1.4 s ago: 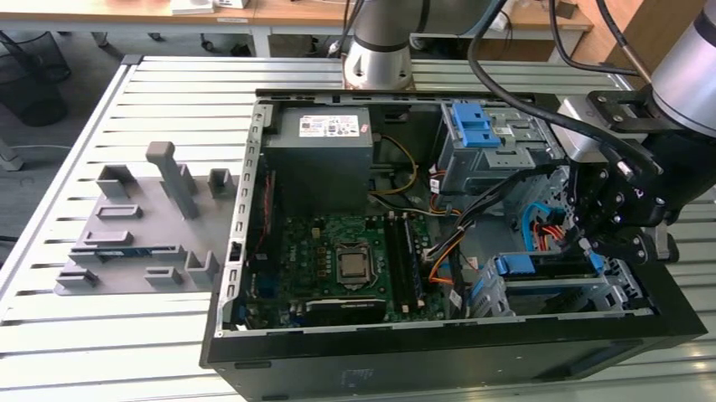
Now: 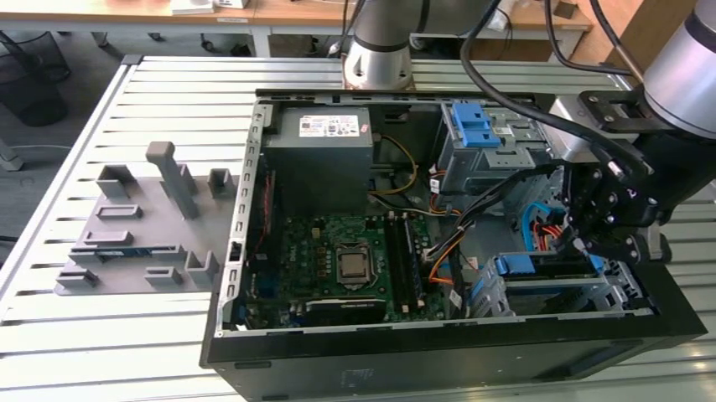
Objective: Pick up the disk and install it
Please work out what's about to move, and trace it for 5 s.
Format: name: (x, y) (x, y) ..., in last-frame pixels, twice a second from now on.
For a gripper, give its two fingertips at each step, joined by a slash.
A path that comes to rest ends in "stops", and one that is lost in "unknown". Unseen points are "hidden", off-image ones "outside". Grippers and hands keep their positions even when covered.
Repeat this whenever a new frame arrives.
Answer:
gripper: (565, 248)/(566, 249) (567, 246)/(567, 247) (570, 242)/(570, 242) (561, 242)/(562, 242) (563, 235)/(564, 236) (566, 226)/(566, 226) (566, 217)/(566, 217) (563, 211)/(563, 211) (562, 211)/(563, 212) (558, 206)/(564, 218) (554, 203)/(563, 220)

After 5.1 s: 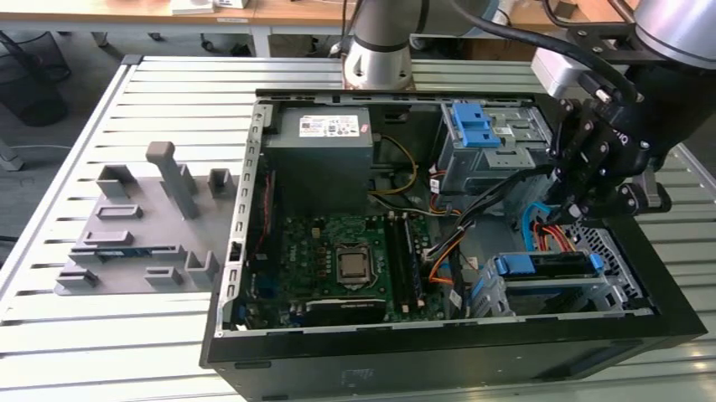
gripper: (553, 203)/(562, 220) (548, 203)/(556, 220) (547, 208)/(551, 216) (545, 208)/(548, 213) (542, 202)/(545, 208) (543, 209)/(545, 215) (543, 219)/(545, 225) (543, 221)/(545, 227) (544, 224)/(546, 230) (547, 232)/(549, 238) (548, 238)/(551, 244)

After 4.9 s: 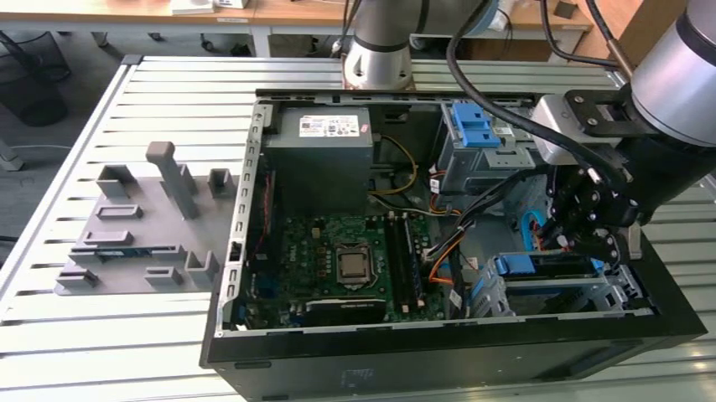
gripper: (548, 237)/(551, 243) (549, 242)/(551, 248) (549, 245)/(552, 251) (550, 245)/(552, 251) (550, 247)/(553, 253) (551, 249)/(553, 256) stops

